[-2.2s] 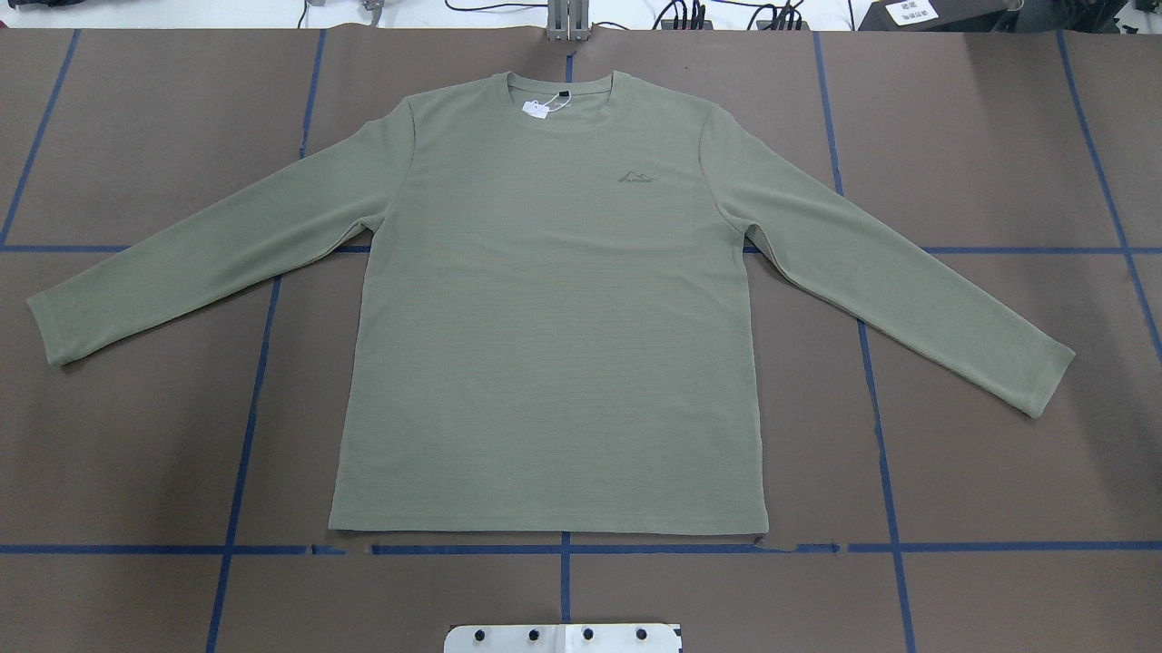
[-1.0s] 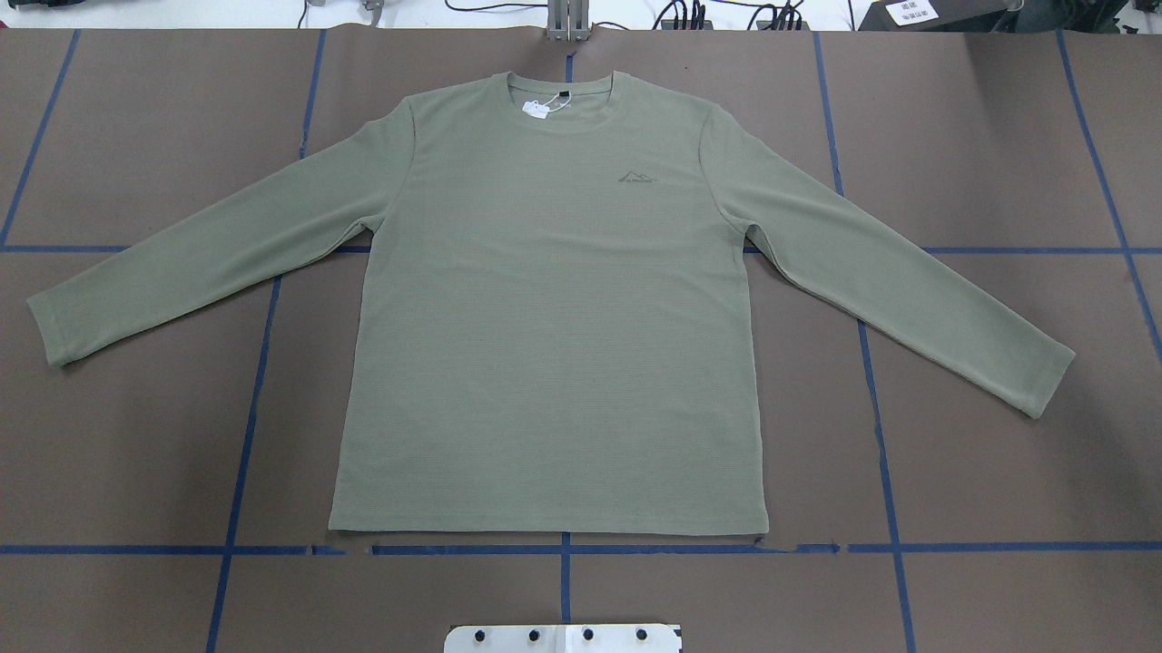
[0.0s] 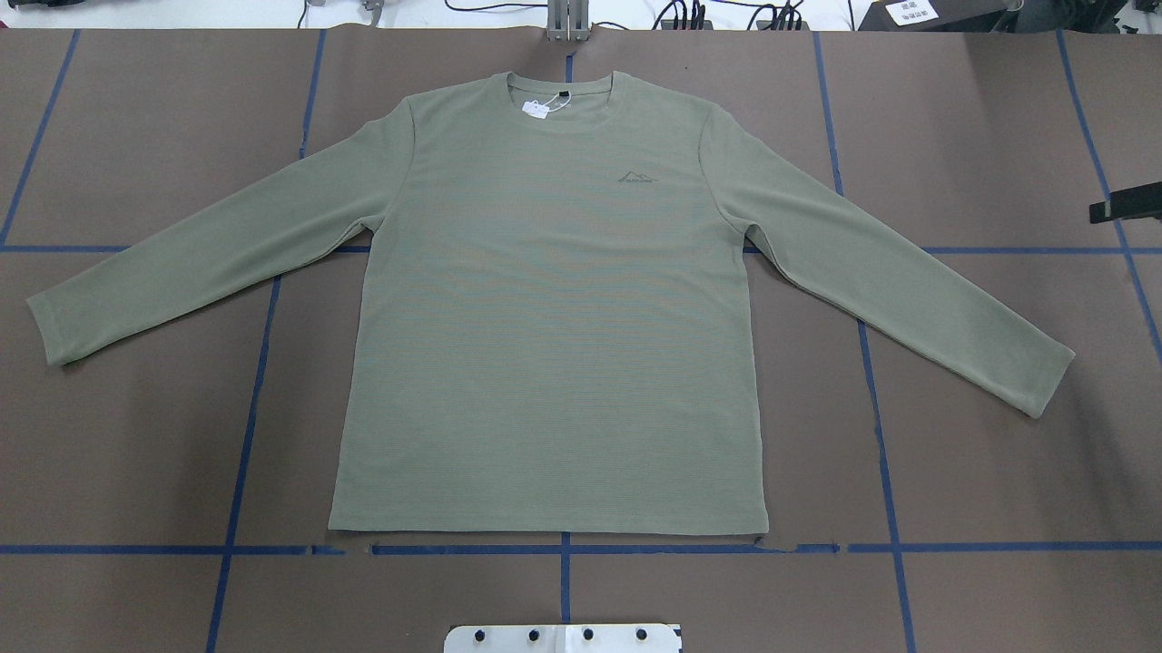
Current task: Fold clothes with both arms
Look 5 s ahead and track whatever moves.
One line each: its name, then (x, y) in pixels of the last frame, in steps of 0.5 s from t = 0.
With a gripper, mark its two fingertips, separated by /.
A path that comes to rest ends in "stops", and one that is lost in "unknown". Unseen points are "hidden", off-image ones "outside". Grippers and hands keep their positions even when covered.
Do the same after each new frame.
robot's right gripper: (1093, 215)/(1157, 214) (1004, 285)/(1052, 291) (1025, 328)/(1071, 332) (1029, 334)/(1074, 337) (1032, 338)/(1076, 341) (1032, 340)/(1075, 344) (1030, 343)/(1072, 347) (1032, 345)/(1075, 349) (1035, 347)/(1078, 351) (1035, 348)/(1074, 351) (1037, 349)/(1066, 352)

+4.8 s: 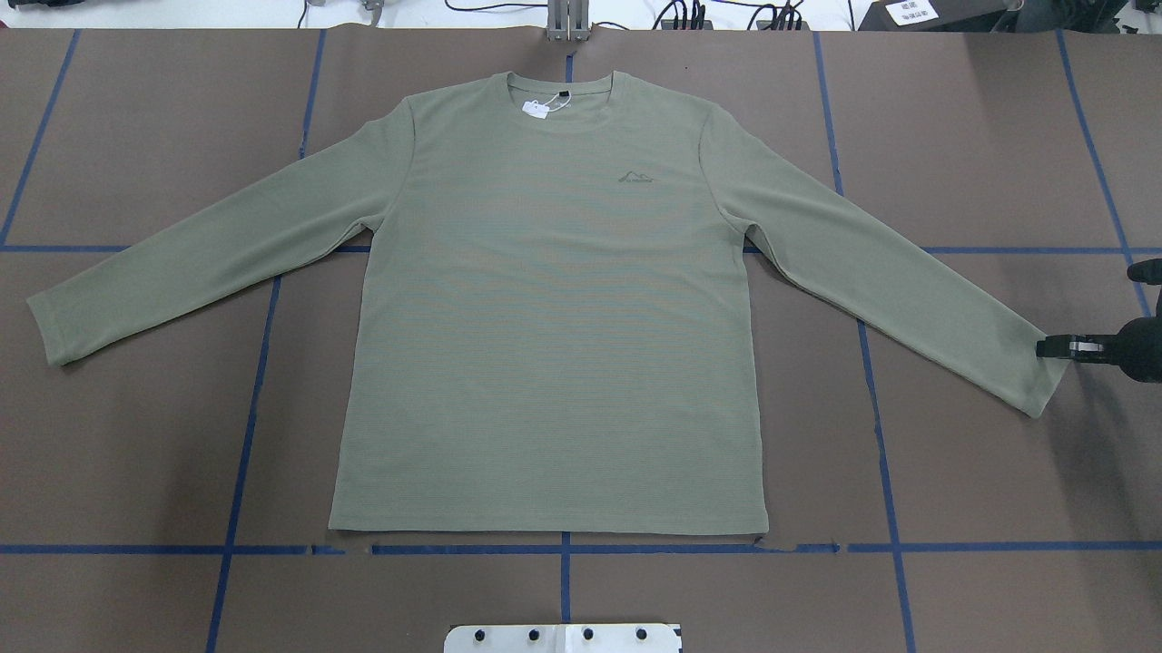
olive green long-sleeve shirt: (554, 301) (554, 301) (551, 300) (548, 300) (539, 301) (528, 302) (518, 304) stops
robot's right gripper: (1037, 349)/(1069, 352) (1040, 346)/(1049, 347) (1025, 330)/(1026, 330) (976, 272)/(978, 272) (842, 187)/(843, 188) (638, 104)/(639, 104) (478, 104)/(479, 104) (402, 136)/(404, 136) (387, 129)/(394, 130) (357, 101)/(430, 113) (448, 49)/(530, 56)

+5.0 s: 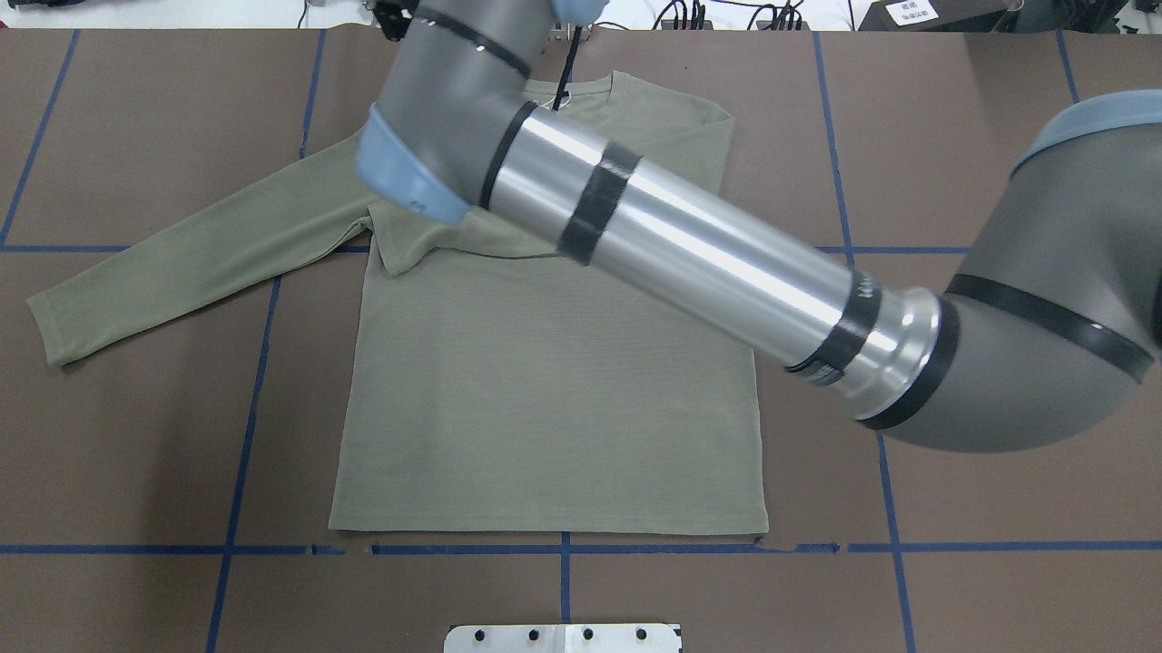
olive green long-sleeve shirt: (512, 305) (512, 305) (512, 305) (512, 305) (512, 305) (512, 305) (512, 305) (517, 304) (526, 302) (539, 302) (550, 307)
robot's left gripper: outside outside outside outside/(40, 370) (31, 332)/(71, 369) (40, 335)/(72, 365) (62, 346)/(65, 349) (86, 316)/(87, 317) (161, 185)/(162, 186) (307, 68)/(309, 68) (516, 72)/(518, 72)
robot's right gripper: (439, 53)/(520, 61) (673, 31)/(755, 23) (912, 98)/(986, 86) (998, 157)/(1073, 145) (1013, 168)/(1089, 157) (1014, 167)/(1090, 157) (1014, 167)/(1090, 157) (1031, 168)/(1108, 157) (1107, 194)/outside (1139, 213)/outside (1144, 212)/outside

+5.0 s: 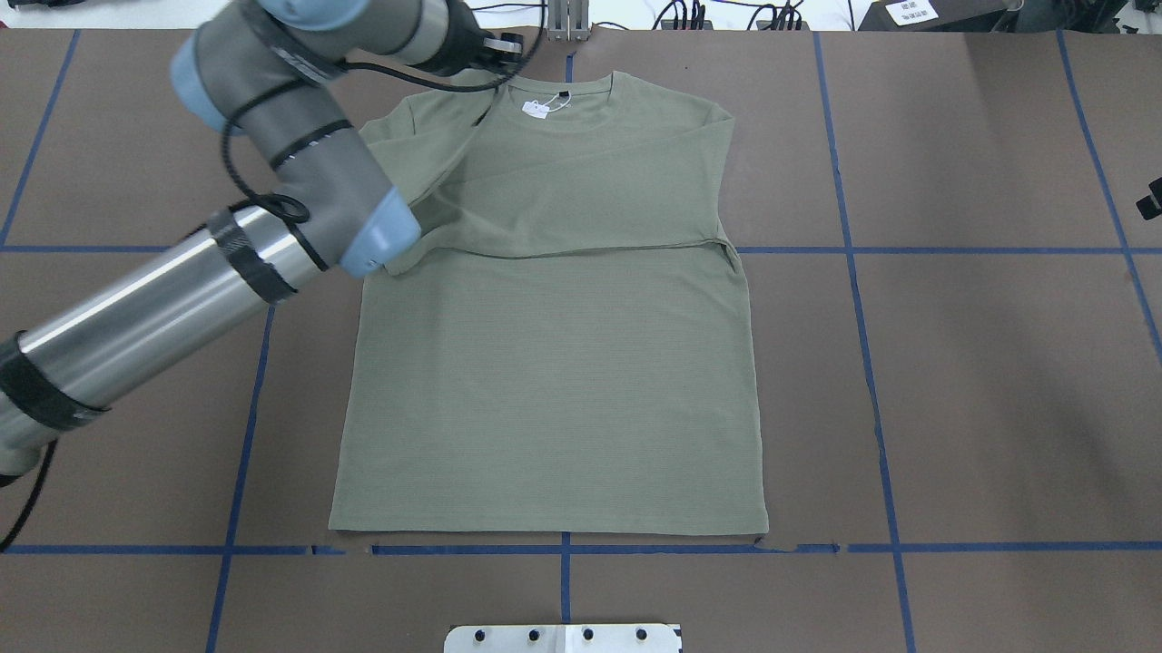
robot's left gripper: (505, 68)/(507, 68) (629, 168)/(631, 168) (685, 220)/(688, 220) (638, 199)/(695, 215) (490, 145)/(549, 171) (335, 124)/(392, 157) (266, 124)/(319, 162) (257, 130)/(311, 166) stops
robot's right gripper: (1144, 212)/outside (1144, 211)/outside (1144, 211)/outside (1126, 200)/outside (973, 148)/(1035, 121) (769, 158)/(834, 133) (625, 177)/(686, 154) (595, 222)/(639, 202) (594, 235)/(630, 218) (596, 241)/(631, 224) (605, 237)/(621, 229)

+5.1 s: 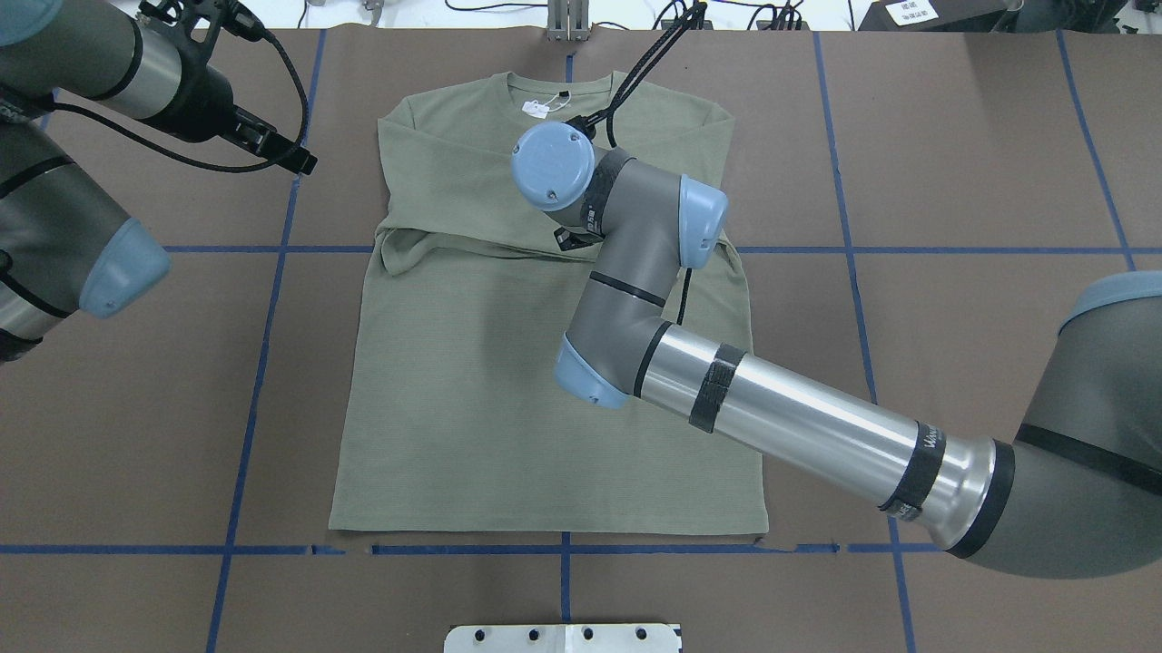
robot's left gripper: (257, 131)/(312, 165) (257, 132)/(313, 165) (260, 134)/(315, 166) (262, 135)/(318, 167) (263, 135)/(319, 167) (253, 183)/(315, 201) (268, 309)/(331, 317) (308, 441)/(359, 431) (312, 496)/(354, 484) (320, 517)/(361, 506) (327, 525)/(364, 514)
robot's right gripper: (609, 235)/(616, 231) (618, 222)/(618, 222) (687, 204)/(687, 204) (726, 199)/(726, 199) (708, 202)/(728, 191) (655, 233)/(718, 218) (675, 345)/(749, 349) (717, 437)/(783, 452) (727, 458)/(790, 477) stops

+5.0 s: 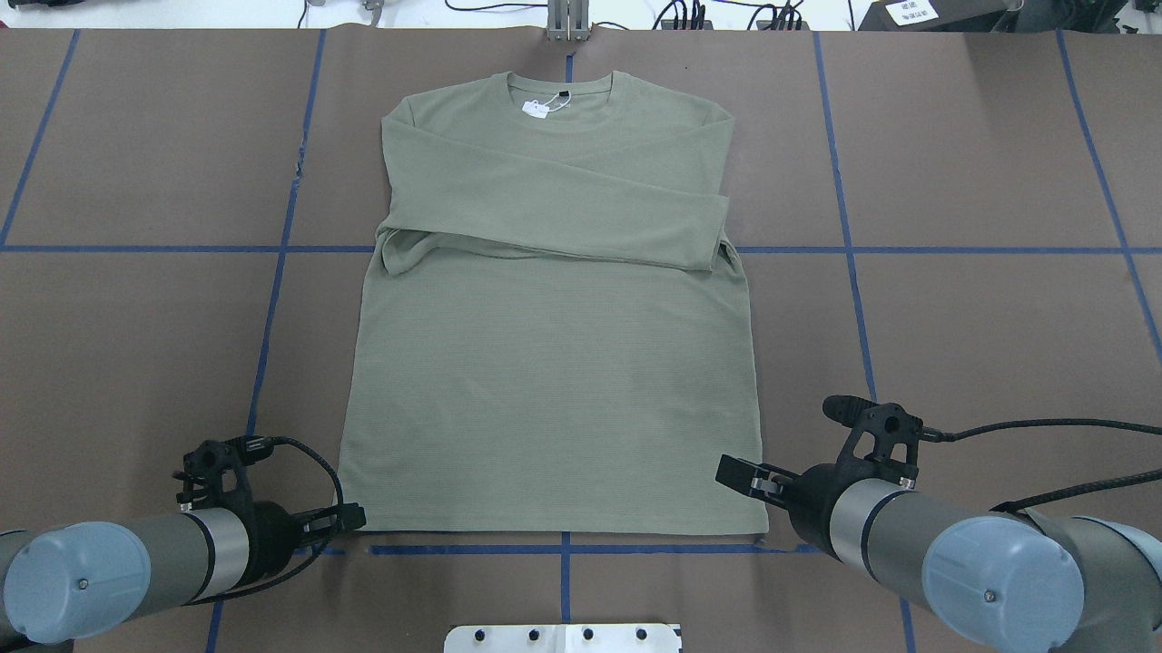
olive green long-sleeve shirt: (554, 310) (554, 310) (554, 310) (554, 310) (556, 310) (557, 310) (557, 310) (557, 310) (557, 310) (549, 341) (541, 371)
robot's left gripper: (326, 524)/(363, 514) (328, 527)/(365, 518) (332, 526)/(360, 519) (340, 524)/(358, 519) (359, 518)/(361, 518) (369, 517)/(371, 516) (370, 517)/(372, 517) (369, 517)/(371, 516) (369, 517)/(371, 517) (342, 548)/(344, 548) (269, 586)/(271, 586)
robot's right gripper: (723, 463)/(787, 482) (723, 463)/(787, 482) (723, 465)/(787, 483) (726, 468)/(788, 486) (733, 484)/(780, 506) (735, 501)/(777, 524) (734, 512)/(779, 534) (730, 514)/(768, 532) (755, 518)/(755, 519) (790, 521)/(790, 521) (826, 526)/(826, 527)

